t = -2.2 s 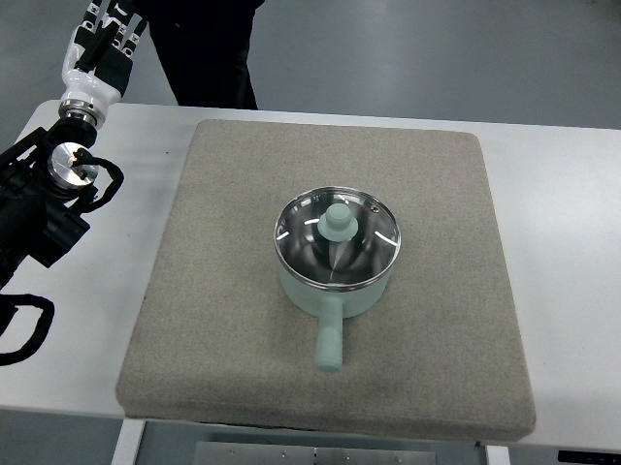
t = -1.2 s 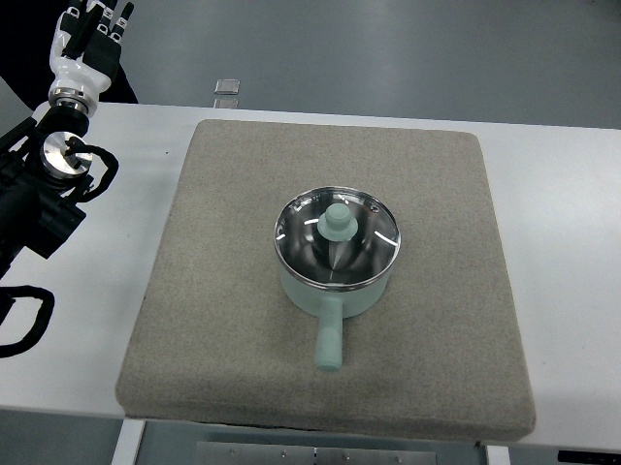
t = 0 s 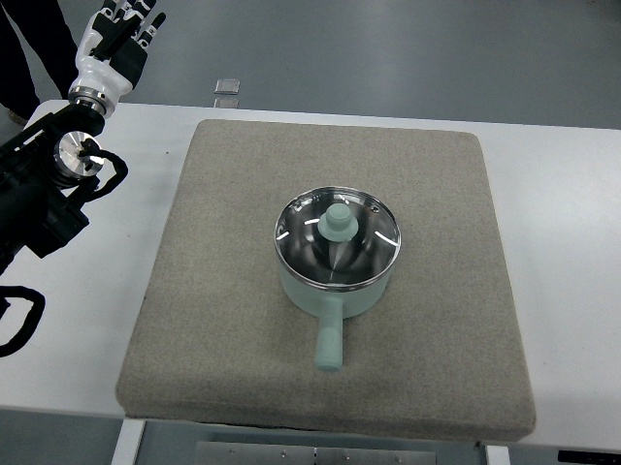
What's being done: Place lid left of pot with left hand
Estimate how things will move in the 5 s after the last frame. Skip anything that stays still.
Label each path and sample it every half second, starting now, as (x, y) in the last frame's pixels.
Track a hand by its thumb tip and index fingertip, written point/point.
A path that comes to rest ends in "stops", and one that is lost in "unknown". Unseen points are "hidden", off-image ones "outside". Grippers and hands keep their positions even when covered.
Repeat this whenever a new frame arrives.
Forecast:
white and black robot hand: (137, 18)/(117, 0) (219, 1)/(201, 0) (300, 64)/(304, 0) (317, 142)/(385, 73) (299, 195)/(390, 159) (296, 210)/(391, 188) (300, 218)/(395, 201) (303, 222)/(398, 203) (304, 224)/(392, 208) (314, 223)/(373, 216) (321, 222)/(359, 220)

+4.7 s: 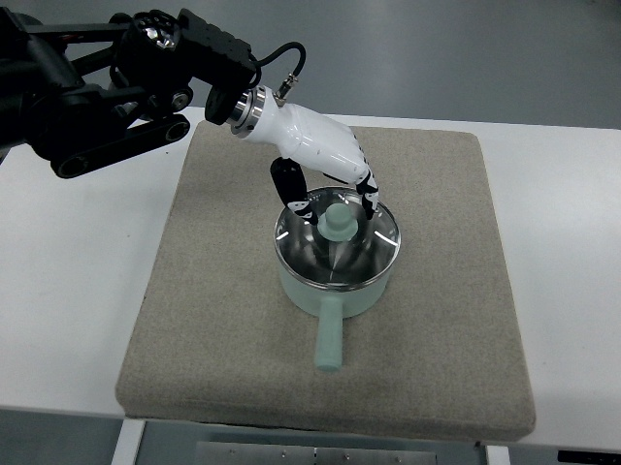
glass lid with mint green knob: (337, 237) (336, 237) (332, 231) (325, 209) (262, 164) (221, 165) (222, 190) (228, 196) (225, 198) stops
white and black robot hand: (316, 224)/(370, 218) (323, 221)/(353, 221) (320, 215)/(350, 214) (312, 194)/(342, 192) (248, 151)/(276, 144) (208, 155)/(233, 145) (210, 181)/(232, 171) (215, 188)/(237, 177) (212, 189)/(234, 179) (204, 198)/(249, 171) (219, 169)/(267, 120)

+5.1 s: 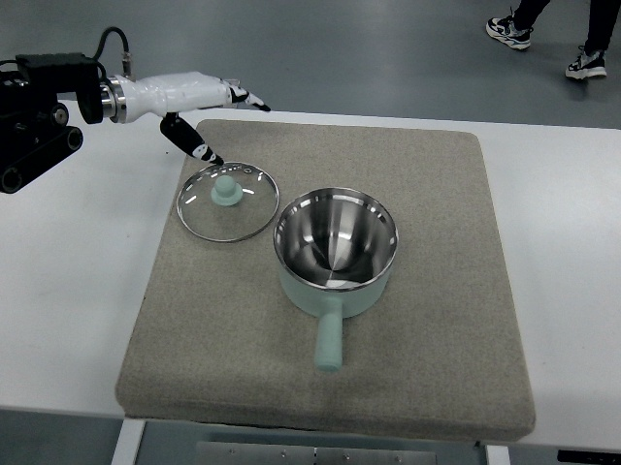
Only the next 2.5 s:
white and black robot hand: (222, 163)/(270, 109) (219, 92)/(220, 1) (232, 68)/(204, 2) (227, 59)/(199, 12) (217, 59)/(189, 20) (218, 62)/(190, 22)

